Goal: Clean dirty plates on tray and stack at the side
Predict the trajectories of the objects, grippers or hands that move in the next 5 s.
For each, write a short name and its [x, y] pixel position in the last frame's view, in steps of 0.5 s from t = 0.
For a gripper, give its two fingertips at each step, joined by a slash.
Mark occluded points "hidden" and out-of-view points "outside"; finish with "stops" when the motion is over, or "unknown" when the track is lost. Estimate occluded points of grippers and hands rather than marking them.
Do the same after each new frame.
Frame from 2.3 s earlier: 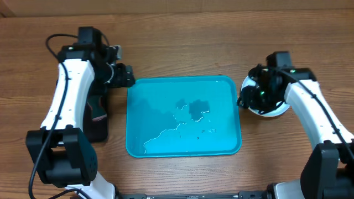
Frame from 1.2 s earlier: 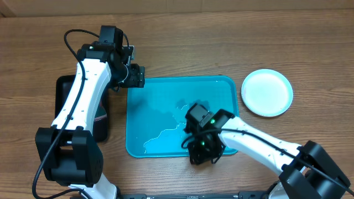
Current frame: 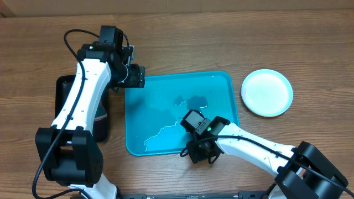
teal plastic tray: [182, 113] [181, 110] [181, 110] [181, 110] [181, 110] [181, 110] [180, 108] stops
robot's right gripper: [193, 157]/[203, 153] [198, 146]/[209, 143] [215, 86]/[225, 85] [224, 84]/[234, 82] [226, 84]/[232, 83] [230, 83]/[231, 83] [234, 79]/[234, 79] [234, 81]/[237, 82] [236, 57]/[258, 59] [248, 88]/[281, 90] [252, 92]/[286, 95]

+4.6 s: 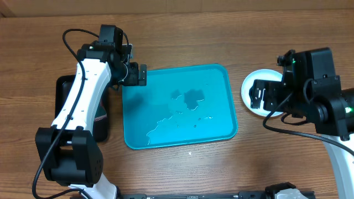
robot's left gripper: [119, 82]/[145, 80] [119, 82]/[145, 80] [119, 82]/[145, 80] [119, 82]/[145, 80] [119, 82]/[145, 80] [119, 82]/[145, 80] [119, 82]/[145, 80] [109, 70]/[138, 69] [89, 93]/[122, 94] [92, 107]/[124, 109] [99, 116]/[129, 117]
robot's right gripper: [249, 94]/[283, 96] [251, 85]/[286, 86] [249, 76]/[282, 74] [246, 98]/[275, 94] [247, 110]/[275, 106] [246, 115]/[275, 111] stops

